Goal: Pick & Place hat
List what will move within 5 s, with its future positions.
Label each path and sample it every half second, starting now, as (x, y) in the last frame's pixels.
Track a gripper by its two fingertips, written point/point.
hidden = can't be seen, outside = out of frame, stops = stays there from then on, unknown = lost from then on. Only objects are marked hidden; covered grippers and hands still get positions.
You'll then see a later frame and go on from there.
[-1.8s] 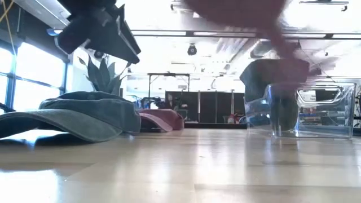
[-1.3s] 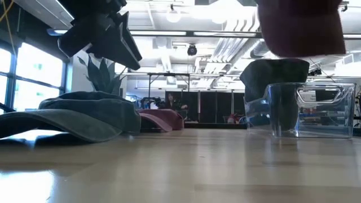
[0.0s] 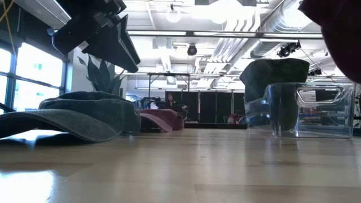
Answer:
maroon baseball cap: (347, 24) (353, 9) (354, 23) (355, 39) (356, 49) (356, 49) (357, 50) (358, 53) stops
robot's left gripper: (139, 62)/(137, 69) (138, 62)/(136, 70) (138, 64)/(135, 71) (138, 64)/(135, 71) (140, 62)/(138, 70) (141, 65)/(139, 72) (142, 65)/(140, 72) (142, 64)/(140, 71) (121, 73)/(117, 81) (86, 66)/(78, 69) (102, 94)/(97, 101)
robot's right gripper: outside outside outside outside outside outside outside outside outside (279, 10)/(264, 21) outside/(259, 10)

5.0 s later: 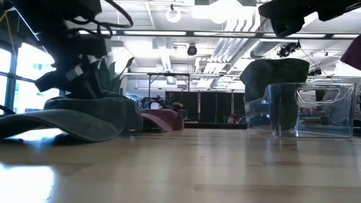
grey-green baseball cap: (77, 118) (76, 122) (76, 121) (76, 121) (75, 121) (82, 118) (134, 88) (170, 100) (181, 119) (188, 120) (195, 121)
robot's left gripper: (102, 94)/(98, 101) (106, 112)/(103, 117) (109, 93)/(109, 93) (109, 98)/(103, 104) (105, 124)/(99, 131) (109, 107)/(108, 107) (144, 30)/(144, 30) (140, 65)/(140, 65) (146, 76)/(127, 67) (125, 82)/(112, 84) (135, 104)/(140, 106)
robot's right gripper: outside/(259, 10) (280, 3)/(264, 14) (281, 6)/(265, 16) (283, 14)/(267, 24) (283, 14)/(267, 24) (283, 14)/(267, 24) (285, 21)/(268, 30) (285, 22)/(269, 31) (276, 18)/(262, 27) (244, 21)/(230, 30) (190, 104)/(190, 104)

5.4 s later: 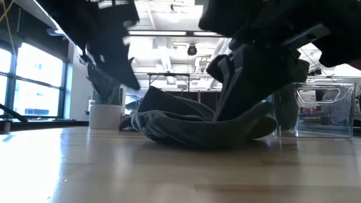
grey-green baseball cap: (199, 122) (199, 122) (206, 124) (205, 123) (206, 123) (208, 117) (210, 111) (210, 108) (202, 117) (200, 124) (204, 122)
robot's left gripper: (133, 85)/(139, 87) (156, 112)/(143, 124) (159, 132)/(142, 144) (148, 78)/(123, 89) (166, 128)/(156, 146) (168, 140)/(168, 141) (160, 122)/(160, 123) (138, 110)/(137, 111) (127, 130)/(127, 130) (140, 82)/(123, 85) (160, 143)/(136, 160)
robot's right gripper: (215, 124)/(214, 124) (202, 86)/(201, 86) (178, 122)/(178, 122) (180, 125)/(180, 125) (197, 70)/(197, 70) (204, 72)/(204, 72) (173, 131)/(173, 131) (177, 115)/(177, 115) (191, 125)/(191, 125) (194, 133)/(194, 133) (184, 108)/(184, 108)

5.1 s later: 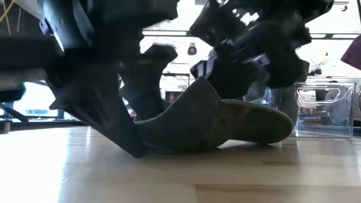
grey-green baseball cap: (205, 121) (187, 122) (186, 122) (180, 123) (176, 124) (177, 123) (176, 122) (167, 125) (168, 125) (173, 125) (178, 124)
robot's left gripper: (162, 145)/(142, 161) (167, 112)/(166, 112) (157, 110)/(157, 110) (118, 140)/(118, 140) (60, 130)/(55, 130) (106, 69)/(104, 70) (137, 132)/(137, 132) (142, 78)/(141, 78) (109, 100)/(108, 100) (138, 96)/(137, 97) (149, 134)/(146, 136)
robot's right gripper: (178, 114)/(178, 114) (178, 135)/(178, 135) (180, 111)/(180, 111) (158, 126)/(158, 126) (176, 122)/(176, 122) (192, 82)/(191, 82) (223, 121)/(223, 121) (216, 78)/(216, 77) (175, 106)/(173, 104) (167, 138)/(166, 137) (190, 129)/(190, 128)

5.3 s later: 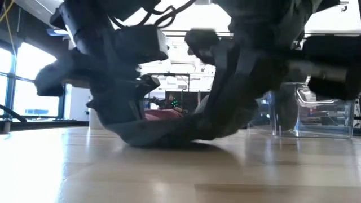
grey-green baseball cap: (180, 124) (171, 120) (170, 119) (168, 119) (168, 119) (168, 120) (180, 113) (188, 117) (190, 127) (196, 127) (197, 126)
robot's left gripper: (133, 155)/(133, 155) (129, 116)/(129, 117) (176, 110)/(176, 110) (168, 146)/(168, 146) (192, 123)/(192, 124) (185, 142)/(185, 142) (156, 116)/(156, 116) (147, 110)/(147, 110) (126, 83)/(126, 84) (169, 111)/(147, 130) (164, 136)/(154, 148)
robot's right gripper: (208, 120)/(208, 120) (205, 110)/(205, 110) (201, 106)/(200, 105) (203, 95)/(202, 95) (204, 85)/(203, 85) (225, 104)/(225, 104) (218, 107)/(217, 107) (235, 61)/(221, 63) (221, 125)/(220, 125) (228, 130)/(228, 130) (231, 132)/(231, 132)

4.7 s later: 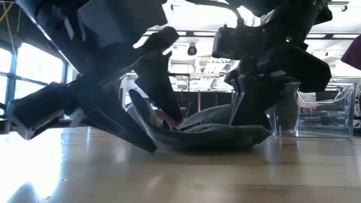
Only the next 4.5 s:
grey-green baseball cap: (199, 127) (195, 125) (174, 120) (164, 117) (156, 111) (155, 116) (156, 121) (153, 123) (153, 123) (158, 73)
robot's left gripper: (176, 124)/(152, 153) (146, 133)/(144, 135) (131, 120)/(130, 120) (133, 119)/(132, 119) (123, 114)/(123, 114) (120, 116)/(119, 116) (112, 108)/(98, 116) (86, 80)/(74, 88) (99, 93)/(93, 101) (90, 99)/(83, 106)
robot's right gripper: (230, 131)/(230, 131) (240, 137)/(240, 137) (241, 126)/(241, 126) (187, 120)/(187, 120) (196, 131)/(196, 131) (201, 94)/(201, 94) (224, 109)/(202, 100) (202, 116)/(181, 101) (192, 154)/(178, 139) (194, 61)/(191, 61)

